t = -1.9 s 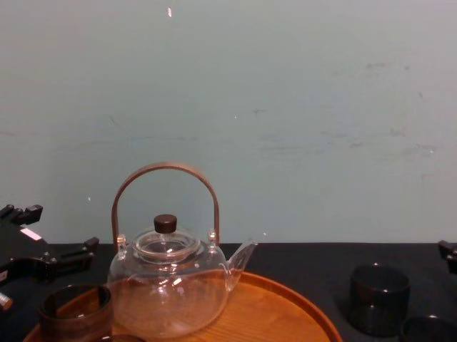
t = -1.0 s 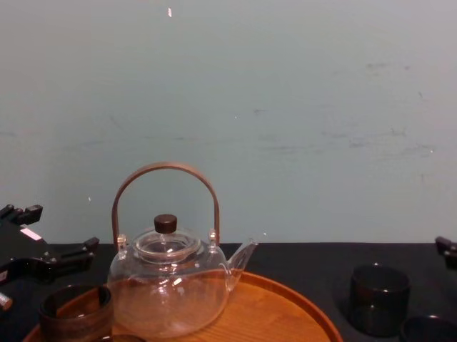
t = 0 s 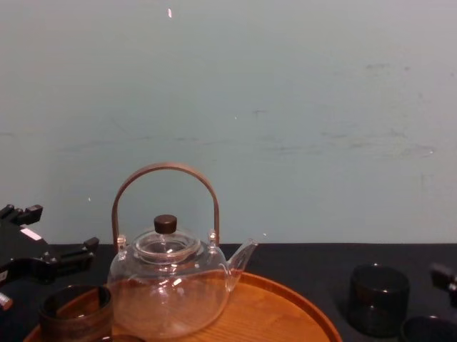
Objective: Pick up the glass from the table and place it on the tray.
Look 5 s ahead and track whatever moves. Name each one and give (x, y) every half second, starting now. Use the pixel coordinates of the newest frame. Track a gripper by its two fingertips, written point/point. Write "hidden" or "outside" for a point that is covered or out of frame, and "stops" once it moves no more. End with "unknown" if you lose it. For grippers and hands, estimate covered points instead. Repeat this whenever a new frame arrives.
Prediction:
dark tinted glass cup: (431, 337) (431, 337) (431, 337) (430, 336) (430, 335) (429, 334) (428, 333) (426, 333) (425, 332) (414, 325) (361, 303)
right gripper: (434, 274)/(456, 246) (427, 308)/(456, 276) outside outside outside outside outside outside (394, 341)/(437, 319) (381, 335)/(424, 306) (325, 308)/(371, 268)

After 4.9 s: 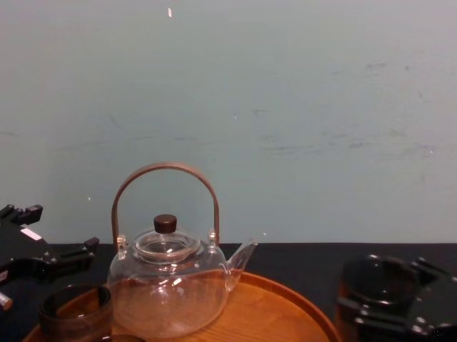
dark tinted glass cup: (377, 304) (297, 302) (262, 317) (226, 332) (218, 338) stops
right gripper: (341, 308)/(388, 269) (260, 311)/(306, 265) (225, 325)/(271, 289) (189, 339)/(236, 313) (181, 341)/(226, 330) (172, 341)/(229, 330) (173, 341)/(232, 321) (224, 280)/(278, 236) (344, 258)/(398, 222) (421, 282)/(451, 252) (406, 294)/(449, 267)

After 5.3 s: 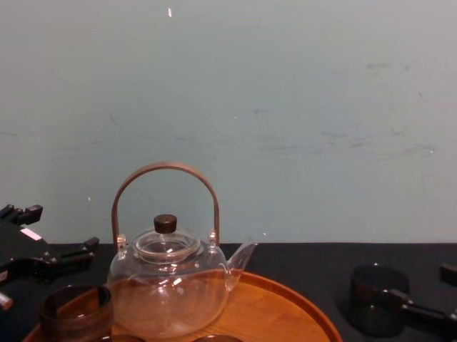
dark tinted glass cup: (379, 300) (379, 300) (379, 300) (380, 298) (381, 297) (382, 296) (382, 293) (381, 285) (353, 279) (325, 273) (298, 270)
right gripper: (386, 299)/(443, 273) (372, 294)/(421, 269) (359, 289)/(406, 264) (355, 289)/(399, 266) (355, 288)/(397, 266) (356, 287)/(396, 266) (356, 284)/(396, 263) (356, 275)/(396, 254) (327, 269)/(369, 247) (299, 264)/(341, 239) (273, 261)/(315, 234)

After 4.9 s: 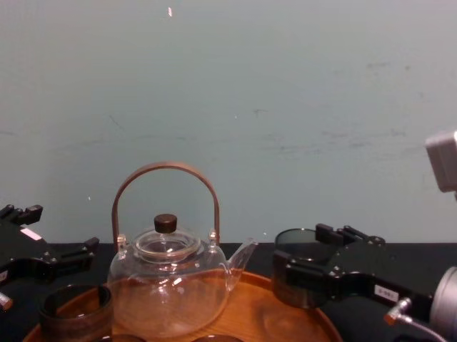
dark tinted glass cup: (302, 269) (284, 275) (272, 283) (265, 292) (264, 302) (265, 312) (265, 316) (266, 317) stops
right gripper: (276, 259)/(318, 233) (258, 267)/(301, 239) (246, 275)/(288, 246) (239, 285)/(281, 255) (237, 295)/(278, 263) (237, 306)/(278, 273) (238, 306)/(281, 273) (239, 304)/(283, 269) (240, 301)/(286, 266) (262, 278)/(307, 246) (288, 249)/(333, 220)

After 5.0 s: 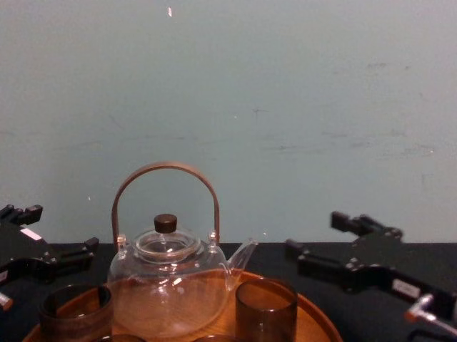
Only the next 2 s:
right gripper: (288, 249)/(333, 220) (347, 256)/(395, 230) (390, 264)/(440, 239) (393, 270)/(443, 244) (393, 270)/(443, 244)

